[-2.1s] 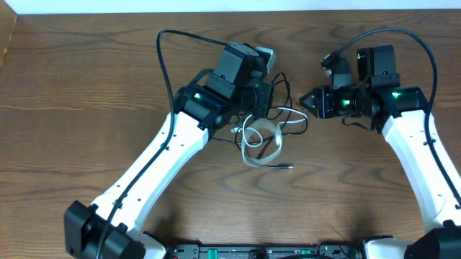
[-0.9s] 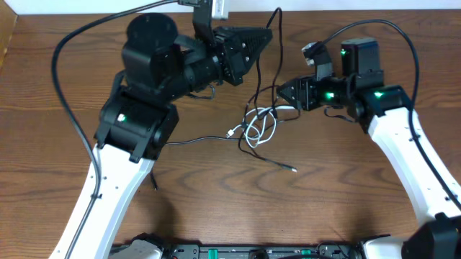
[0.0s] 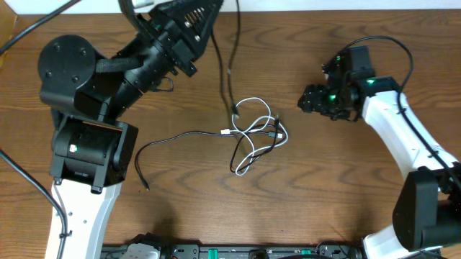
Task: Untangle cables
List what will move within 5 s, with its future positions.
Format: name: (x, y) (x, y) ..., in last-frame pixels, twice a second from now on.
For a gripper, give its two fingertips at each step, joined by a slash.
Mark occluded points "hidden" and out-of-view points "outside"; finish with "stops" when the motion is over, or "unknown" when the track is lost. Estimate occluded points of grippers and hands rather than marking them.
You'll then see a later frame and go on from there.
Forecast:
short black cable: (240, 88) (241, 86) (241, 85) (241, 85) (258, 83) (299, 78) (341, 73) (396, 59) (405, 73) (428, 48) (433, 42)
white cable: (256, 134) (256, 134) (256, 135) (256, 135) (258, 133) (262, 129) (267, 125) (272, 121) stops
long black cable: (216, 144) (216, 144) (216, 144) (216, 144) (218, 143) (221, 142) (225, 140) (233, 139) stops
robot's left gripper: outside outside outside outside outside outside (209, 33)/(228, 23) (208, 41)/(229, 35) (210, 54)/(232, 50) (211, 53)/(232, 50) (217, 56)/(240, 54)
robot's right gripper: (299, 103)/(320, 108) (269, 88)/(279, 67) (237, 91)/(240, 63) (228, 81)/(231, 66) (242, 95)/(239, 75) (228, 85)/(228, 85) (329, 33)/(329, 33) outside (442, 2)/(442, 2) outside (431, 3)/(447, 15)

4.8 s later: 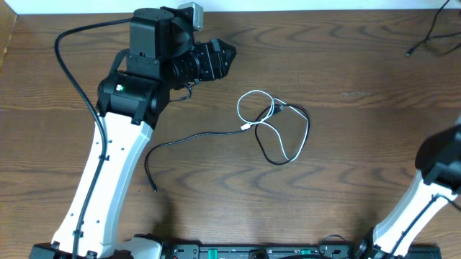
short black cable: (438, 36) (425, 52) stops
robot's left gripper: (211, 54)/(234, 51) (218, 56)/(243, 56) (231, 69)/(262, 73) (234, 74)/(265, 78) (233, 90)/(263, 94) (263, 117)/(288, 125) (285, 129)/(304, 138) (293, 134)/(307, 139) (302, 143)/(307, 145) (297, 141)/(312, 148) (294, 143)/(295, 143)
robot's right gripper: outside (414, 21)/(442, 41) (412, 3)/(450, 18) (385, 21)/(422, 34) (382, 26)/(419, 38) (380, 31)/(417, 44) (377, 37)/(413, 50) (373, 43)/(407, 56) stops

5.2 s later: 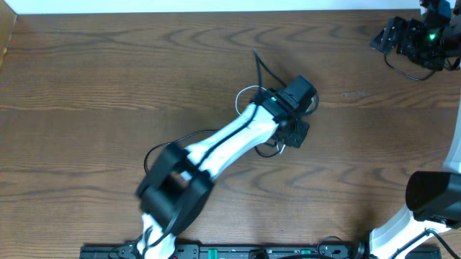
white cable: (268, 117) (277, 108) (271, 99) (267, 91) (276, 78) (283, 57) (279, 62) (269, 84) (256, 92) (252, 87) (242, 75)
long black cable: (232, 137) (234, 126) (234, 120) (232, 117) (243, 105) (265, 79) (256, 85) (244, 108) (241, 103) (247, 112) (244, 103)
robot's left gripper: (293, 137)/(294, 138) (286, 93)/(287, 94) (280, 82)/(281, 82) (284, 72)/(285, 72) (296, 53)/(297, 53) (280, 21)/(281, 21) (243, 14)/(244, 13) (228, 63)/(229, 62) (249, 50)/(250, 50) (255, 34)/(256, 34) (245, 40)/(246, 40)
robot's right gripper: (372, 42)/(407, 54) (342, 48)/(373, 58) (294, 63)/(320, 65) (288, 68)/(306, 68) (282, 56)/(293, 55) (303, 57)/(305, 58) (311, 85)/(311, 85) (294, 101)/(305, 102) (279, 83)/(300, 80) (265, 74)/(271, 73) (288, 53)/(289, 53)

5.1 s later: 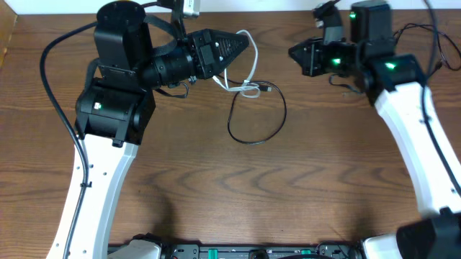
white cable: (241, 73) (241, 69) (240, 88) (248, 93) (255, 79) (334, 66) (426, 110) (436, 107) (434, 104) stops
robot's left gripper: (245, 39)/(246, 39) (246, 3)/(247, 3) outside outside outside (242, 27)/(253, 14) (242, 35)/(254, 24) (241, 45)/(255, 38) (226, 67)/(246, 65) (204, 76)/(229, 76) (177, 73)/(202, 72)
robot's right gripper: (291, 52)/(293, 52) (269, 71)/(283, 64) (262, 72)/(267, 46) (258, 80)/(257, 54) (254, 52)/(254, 52) (370, 19)/(370, 19) outside outside outside (356, 65)/(380, 78) (319, 95)/(345, 106)

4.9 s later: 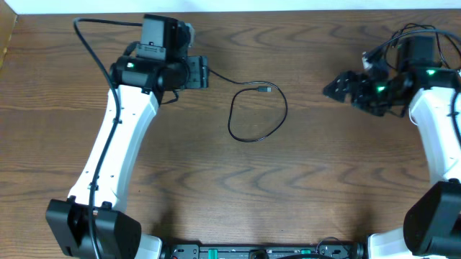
long black cable: (238, 99) (238, 99) (238, 99) (238, 99) (240, 95) (270, 45) (407, 40) (439, 78) (438, 100) (436, 99) (434, 98)
robot's left gripper: (180, 73)/(205, 72) (170, 74)/(200, 72) (170, 75)/(201, 73) (170, 75)/(200, 71) (170, 76)/(200, 71) (170, 76)/(200, 71) (170, 76)/(200, 71) (170, 76)/(200, 71) (170, 76)/(200, 71) (171, 72)/(201, 68) (164, 79)/(200, 76)
robot's right gripper: (322, 92)/(348, 103) (300, 106)/(326, 117) (285, 113)/(310, 127) (266, 115)/(287, 129) (263, 120)/(263, 120) (307, 29)/(307, 29) outside outside outside outside (434, 62)/outside

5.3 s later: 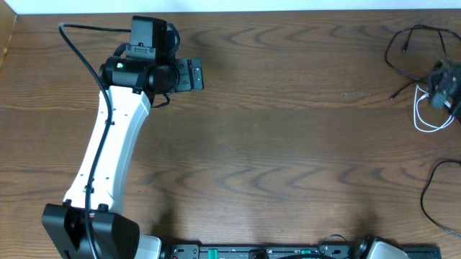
robot's left gripper: (164, 81)/(200, 76) (164, 81)/(200, 76) (164, 81)/(200, 76) (164, 81)/(199, 76) (164, 81)/(199, 76) (164, 81)/(199, 76) (164, 81)/(199, 76) (164, 81)/(199, 76) (156, 67)/(194, 66) (140, 77)/(183, 82) (137, 135)/(177, 139)
robot's right gripper: (430, 77)/outside (416, 129)/outside (406, 142)/outside (384, 127)/(437, 128) (365, 132)/(410, 135) (362, 141)/(404, 147) (356, 142)/(399, 145) stops

